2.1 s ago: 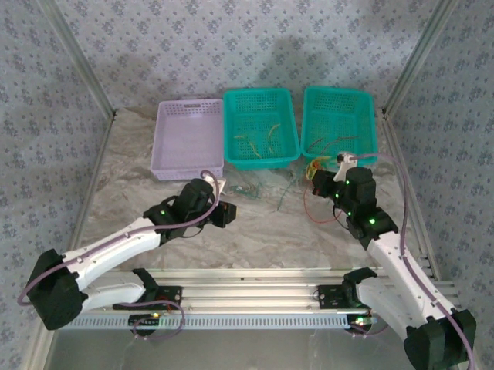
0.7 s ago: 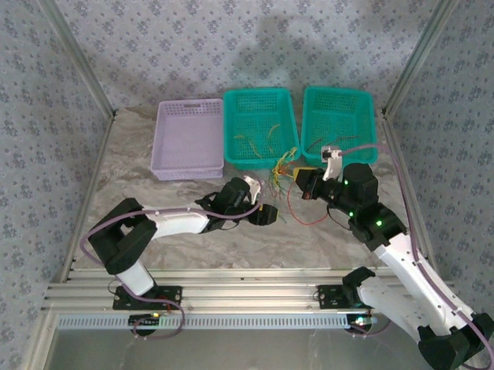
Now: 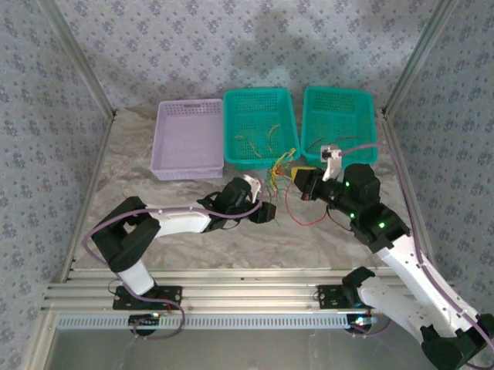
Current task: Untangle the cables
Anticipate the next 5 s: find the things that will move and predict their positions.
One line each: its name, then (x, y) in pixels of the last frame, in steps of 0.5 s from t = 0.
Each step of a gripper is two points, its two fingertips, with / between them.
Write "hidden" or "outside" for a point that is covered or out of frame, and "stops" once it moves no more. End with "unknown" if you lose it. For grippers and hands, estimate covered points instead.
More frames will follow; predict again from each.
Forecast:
long red cable: (296, 198) (297, 191) (296, 189) (298, 189) (308, 191) (314, 203) (318, 211) (322, 182) (326, 152) (329, 130) (331, 135)
folded red cable: (275, 179) (276, 171) (276, 166) (275, 167) (263, 183) (269, 203) (269, 210) stops
long green cable: (275, 193) (273, 185) (272, 181) (269, 180) (246, 181) (220, 176) (169, 166) (180, 168) (191, 171) (201, 174) (208, 174)
short green cable: (276, 174) (277, 167) (277, 163) (277, 164) (272, 176) (272, 186) (250, 192) (254, 190) (257, 188) stops
looped green cable: (274, 174) (276, 167) (276, 163) (276, 164) (271, 175) (266, 184) (198, 193) (204, 192) (209, 192) (215, 192) (227, 195)
tangled yellow cables: (280, 165) (283, 158) (283, 154) (284, 155) (277, 168) (265, 182) (198, 197) (203, 196) (209, 196) (215, 196) (226, 197)
robot's left gripper: (264, 207)/(275, 210) (266, 203)/(277, 207) (268, 203)/(278, 208) (271, 204)/(271, 204) (227, 192)/(227, 192) (186, 185)/(186, 185) (156, 169)/(156, 169) (166, 167)/(166, 167) (174, 169)/(174, 169) (191, 174)/(191, 174) (197, 175)/(197, 175)
robot's right gripper: (293, 170)/(294, 170) (301, 160)/(301, 160) (301, 155)/(301, 155) (303, 155)/(303, 155) (318, 170)/(318, 170) (322, 189)/(323, 189) (328, 198)/(328, 198) (326, 183)/(326, 183) (318, 145)/(318, 145) (344, 113)/(344, 113) (341, 121)/(341, 121)

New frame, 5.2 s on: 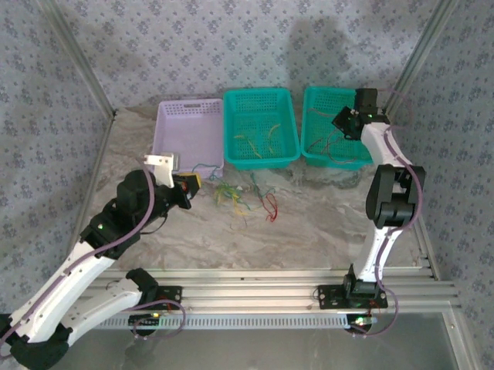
folded red cable: (270, 207) (270, 207) (270, 207) (270, 207) (270, 207) (270, 207) (269, 207) (263, 204) (257, 198) (261, 192) (278, 177)
robot's left gripper: (198, 176)/(198, 176) (205, 178)/(205, 178) (207, 179)/(207, 179) (210, 181)/(210, 181) (206, 180)/(206, 180) stops
robot's right gripper: (341, 123)/(341, 123) (340, 119)/(340, 119) (339, 120)/(346, 125) (320, 106)/(333, 112) (272, 185)/(286, 186) (265, 209)/(280, 208) (264, 221)/(279, 219) (269, 220)/(277, 219) (275, 219)/(275, 219) (279, 215)/(279, 215) (292, 201)/(292, 201)

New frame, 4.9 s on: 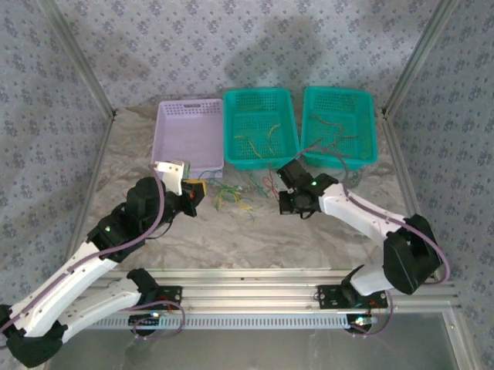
folded red cable: (271, 184) (306, 150) (329, 127) (327, 134) (322, 145) stops
robot's left gripper: (203, 183)/(203, 183) (204, 183)/(204, 183) (209, 185)/(209, 185) (209, 185)/(209, 185) (209, 186)/(209, 186) (205, 188)/(205, 188) (195, 192)/(195, 192) stops
robot's right gripper: (289, 206)/(289, 206) (315, 177)/(315, 177) (333, 150)/(333, 150) (334, 148)/(334, 148) (332, 139)/(342, 144) (274, 166)/(288, 166) (256, 192)/(267, 189) (257, 188)/(267, 184) (257, 190)/(265, 187) (260, 188)/(262, 188) (262, 192)/(262, 192)

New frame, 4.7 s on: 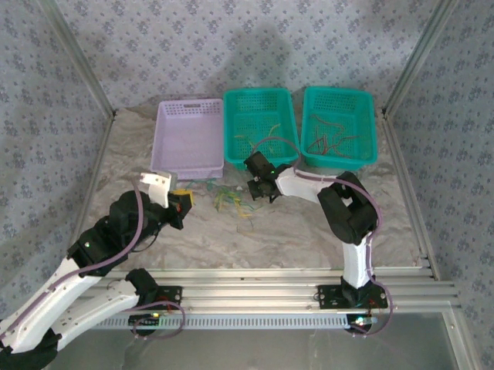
long green cable: (208, 185) (208, 185) (208, 185) (209, 185) (210, 184) (211, 184) (211, 183) (211, 183) (209, 179) (202, 169) (194, 159)
short green cable: hidden hidden (240, 157) (215, 146) (210, 150) (210, 158) stops
looped green cable: (235, 199) (235, 199) (235, 200) (235, 198) (235, 197) (235, 197) (235, 197) (235, 197) (240, 194) (254, 187) (267, 180)
tangled yellow cables: (232, 202) (232, 202) (233, 203) (233, 199) (233, 197) (234, 197) (234, 197) (234, 197) (240, 193) (255, 184) (271, 174)
robot's left gripper: (192, 193)/(192, 193) (192, 193)/(192, 193) (191, 193)/(191, 193) (193, 196)/(193, 196) (196, 197)/(196, 197) (197, 196)/(197, 196) (197, 196)/(197, 196) (196, 196)/(196, 196) (196, 196)/(196, 196) (195, 196)/(195, 196) (167, 176)/(167, 176)
robot's right gripper: (261, 188)/(261, 188) (263, 188)/(263, 188) (241, 150)/(241, 150) (206, 143)/(207, 143) (212, 151)/(212, 151) (206, 153)/(208, 153) (207, 146)/(217, 144) (240, 184)/(252, 179) (241, 203)/(253, 197) (250, 201)/(250, 201) (290, 195)/(290, 195)

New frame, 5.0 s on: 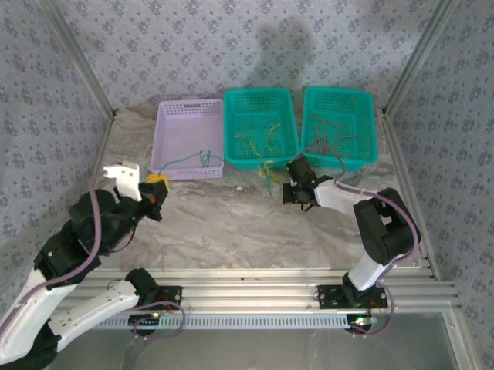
long green cable: (194, 159) (195, 149) (193, 142) (189, 136) (186, 129) (184, 130) stops
looped green cable: (267, 180) (268, 187) (265, 188) (262, 187) (258, 186) (258, 186) (258, 186) (258, 186) (258, 186) (256, 187) (252, 191)
tangled yellow cables: (271, 174) (272, 183) (270, 184) (267, 183) (264, 182) (263, 182) (263, 182) (263, 182) (263, 182) (262, 183) (259, 186)
robot's left gripper: (167, 176)/(167, 176) (166, 162)/(166, 162) (176, 142)/(176, 142) (176, 140)/(176, 140) (187, 145)/(189, 145) (182, 149)/(201, 149) (184, 133)/(207, 129) (218, 176)/(239, 174) (230, 180)/(246, 179) (236, 187)/(246, 187) (225, 181)/(241, 184)
robot's right gripper: (290, 195)/(290, 194) (291, 197)/(291, 197) (289, 192)/(289, 192) (282, 190)/(282, 190) (279, 189)/(280, 189) (278, 190)/(278, 190) (278, 190)/(278, 190) (278, 189)/(278, 189) (276, 189)/(277, 189) (274, 190)/(275, 190) (272, 193)/(272, 193)

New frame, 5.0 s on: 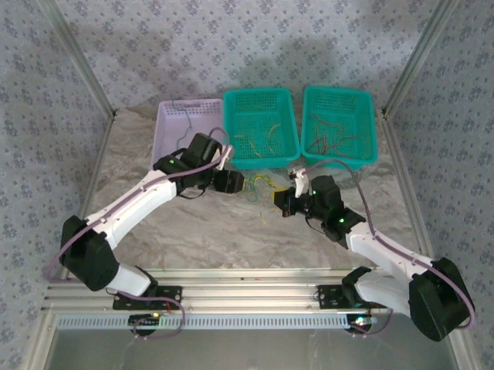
looped green cable: (252, 191) (249, 194) (246, 197) (247, 199) (243, 189) (245, 188) (255, 191) (262, 193) (255, 192) (258, 204) (261, 217)
tangled yellow cables: (259, 186) (258, 188) (256, 190) (257, 190) (247, 182) (253, 180) (263, 183) (270, 186) (263, 186) (260, 185) (257, 185)
robot's left gripper: (225, 181)/(241, 184) (228, 191)/(241, 198) (226, 192)/(234, 197) (229, 195)/(231, 196) (218, 180)/(218, 180) (202, 171)/(202, 171) (170, 160)/(170, 160) (200, 182)/(220, 186) (232, 192)/(250, 198) (229, 206)/(245, 211) (224, 201)/(241, 206)
robot's right gripper: (272, 193)/(272, 193) (269, 197)/(269, 196) (267, 199)/(267, 199) (267, 199)/(267, 199) (272, 195)/(272, 195) (280, 181)/(280, 181) (303, 194)/(303, 194) (287, 186)/(287, 186) (279, 188)/(279, 188) stops

